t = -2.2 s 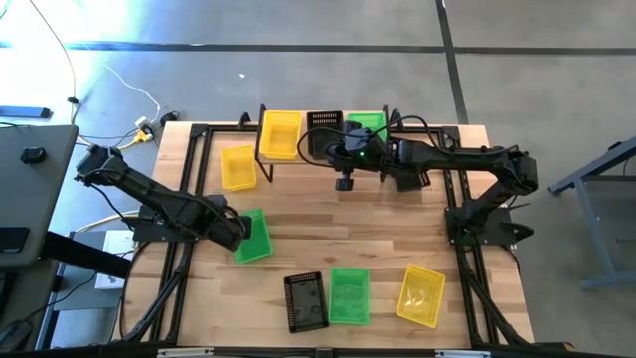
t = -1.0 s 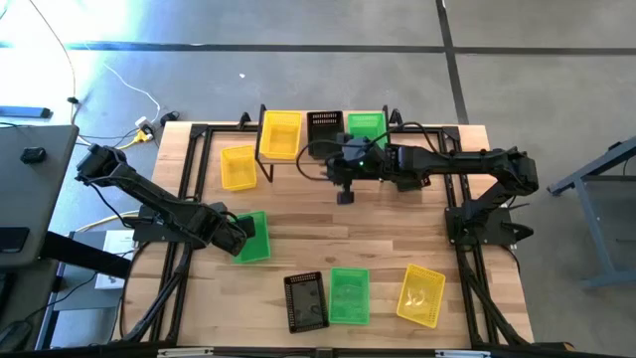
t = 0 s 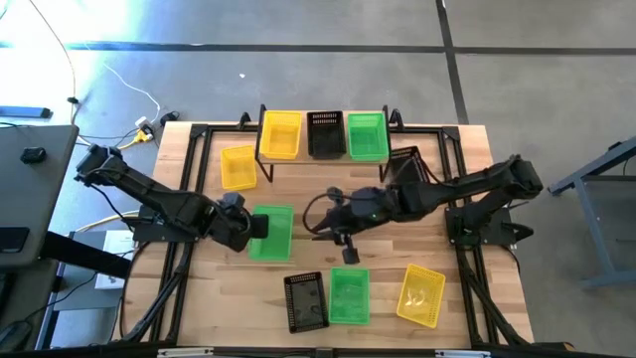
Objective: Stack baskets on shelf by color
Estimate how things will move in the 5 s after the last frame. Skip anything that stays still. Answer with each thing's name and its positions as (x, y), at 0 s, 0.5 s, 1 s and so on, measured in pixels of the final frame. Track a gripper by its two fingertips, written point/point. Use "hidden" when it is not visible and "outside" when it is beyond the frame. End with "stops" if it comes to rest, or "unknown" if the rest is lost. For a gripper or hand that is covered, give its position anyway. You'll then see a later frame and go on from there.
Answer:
green plastic basket: (271, 233) (281, 218) (286, 214) (290, 218) (292, 217) (297, 216) (301, 215) (308, 217) (323, 221) (337, 207) (357, 157)
robot's left gripper: (257, 226)/(258, 226) (269, 209)/(269, 209) (271, 204)/(271, 204) (276, 212)/(276, 212) (277, 209)/(277, 209) (282, 210)/(282, 210) (286, 210)/(286, 210) (287, 212)/(291, 212) (285, 211)/(292, 214) (286, 197)/(293, 199) (287, 186)/(294, 188)
robot's right gripper: (312, 239)/(311, 233) (305, 237)/(304, 230) (306, 228)/(306, 222) (301, 245)/(300, 239) (297, 251)/(297, 239) (299, 249)/(299, 237) (305, 242)/(305, 241) (311, 241)/(311, 241) (329, 244)/(329, 244) (346, 233)/(346, 233) (362, 185)/(362, 185)

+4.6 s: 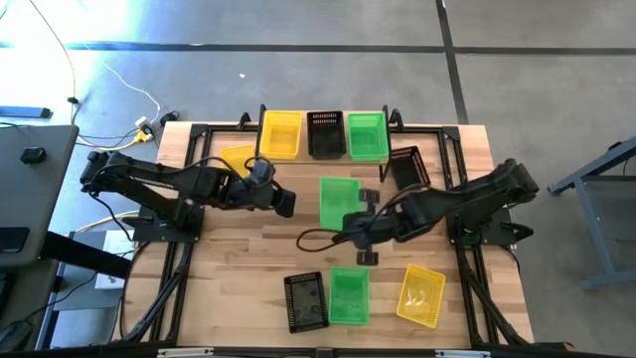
green plastic basket: (340, 204) (361, 145) (371, 118) (367, 123) (367, 124) (367, 128) (367, 132) stops
robot's left gripper: (287, 194)/(294, 196) (287, 185)/(294, 187) (287, 184)/(294, 187) stops
robot's right gripper: (348, 227)/(348, 227) (368, 172)/(368, 172) (379, 140)/(379, 140) (378, 146)/(378, 146) (377, 145)/(377, 145) (375, 147)/(375, 147) (374, 148)/(375, 144) (385, 149)/(387, 142) (400, 156)/(403, 149) (412, 169)/(414, 163) (406, 186)/(407, 180)

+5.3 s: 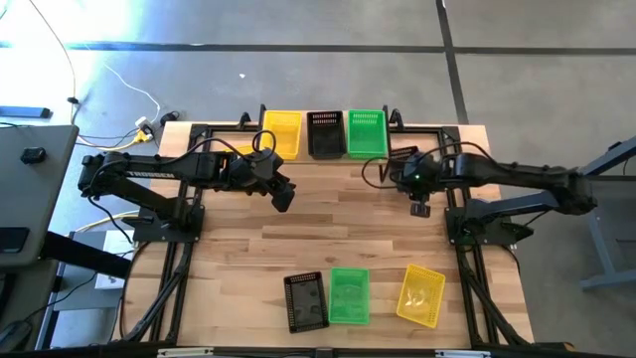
robot's right gripper: (405, 191)/(405, 185) (406, 193)/(407, 187) (408, 193)/(408, 187) (410, 193)/(411, 188) (410, 190)/(410, 190) (405, 194)/(405, 194) (398, 207)/(398, 207) (405, 206)/(408, 199) (409, 205)/(412, 198) stops

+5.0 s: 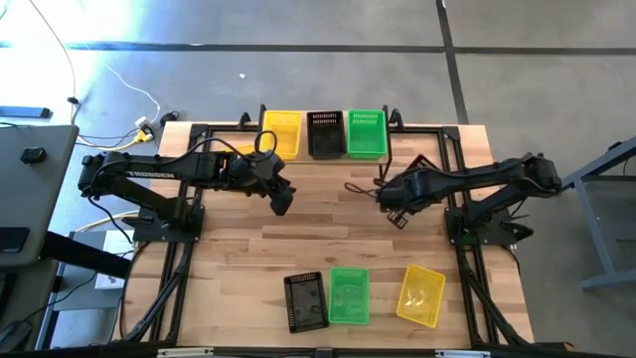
black plastic basket: (414, 179) (422, 150) (414, 96) (361, 87) (339, 101) (325, 122) (326, 124) (325, 127) (325, 134) stops
robot's left gripper: (290, 184)/(295, 190) (291, 184)/(295, 191) (287, 186)/(292, 192) (273, 191)/(278, 197) (263, 199)/(268, 205) stops
robot's right gripper: (410, 202)/(410, 202) (414, 180)/(414, 180) (399, 127)/(399, 127) (361, 109)/(361, 109) (335, 146)/(335, 146) (333, 149)/(333, 149) (334, 149)/(334, 149) (335, 149)/(335, 149) (332, 148)/(332, 142) (326, 155)/(326, 148) (324, 146)/(326, 139)

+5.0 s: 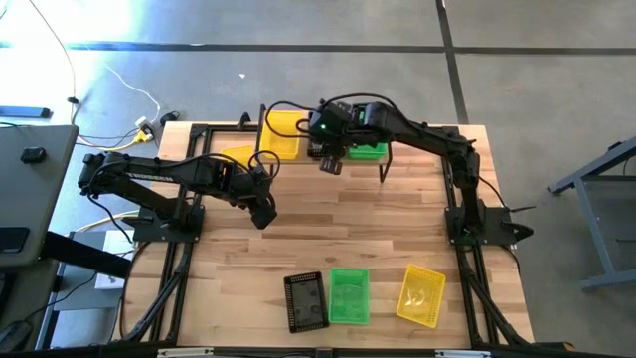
yellow plastic basket: (238, 168) (238, 168) (238, 168) (238, 168) (238, 168) (239, 168) (239, 169) (239, 170) (240, 173) (230, 172) (236, 142)
robot's left gripper: (263, 200)/(268, 206) (263, 200)/(268, 206) (241, 198)/(244, 206) (236, 199)/(237, 208) (236, 194)/(238, 202) (237, 187)/(238, 195) (239, 181)/(241, 188) (240, 185)/(241, 189) (242, 192)/(242, 192) (233, 195)/(233, 195) (229, 164)/(229, 164)
robot's right gripper: (324, 146)/(326, 139) (328, 151)/(330, 145) (326, 142)/(329, 135) (336, 131)/(338, 124) (345, 121)/(347, 114) (349, 117)/(351, 110) stops

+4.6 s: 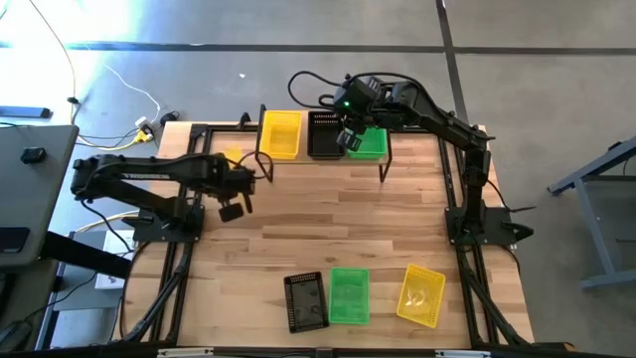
yellow plastic basket: (228, 172) (239, 135) (258, 114) (278, 121) (281, 128) (279, 128) stops
robot's left gripper: (231, 190)/(231, 190) (231, 156)/(231, 156) (256, 132)/(256, 132) (272, 145)/(272, 145) (272, 147)/(272, 147) (275, 146)/(276, 148) (275, 142)/(277, 151) (270, 149)/(271, 161) (266, 168)/(268, 180) (262, 188)/(265, 200) (260, 193)/(263, 205)
robot's right gripper: (349, 118)/(352, 112) (349, 118)/(353, 112) (349, 118)/(353, 113) (349, 118)/(353, 113) (350, 119)/(354, 113) (353, 121)/(357, 115) (348, 138)/(352, 132) (342, 181)/(345, 175) (345, 228)/(347, 220) (360, 272)/(361, 263) (364, 300)/(364, 291)

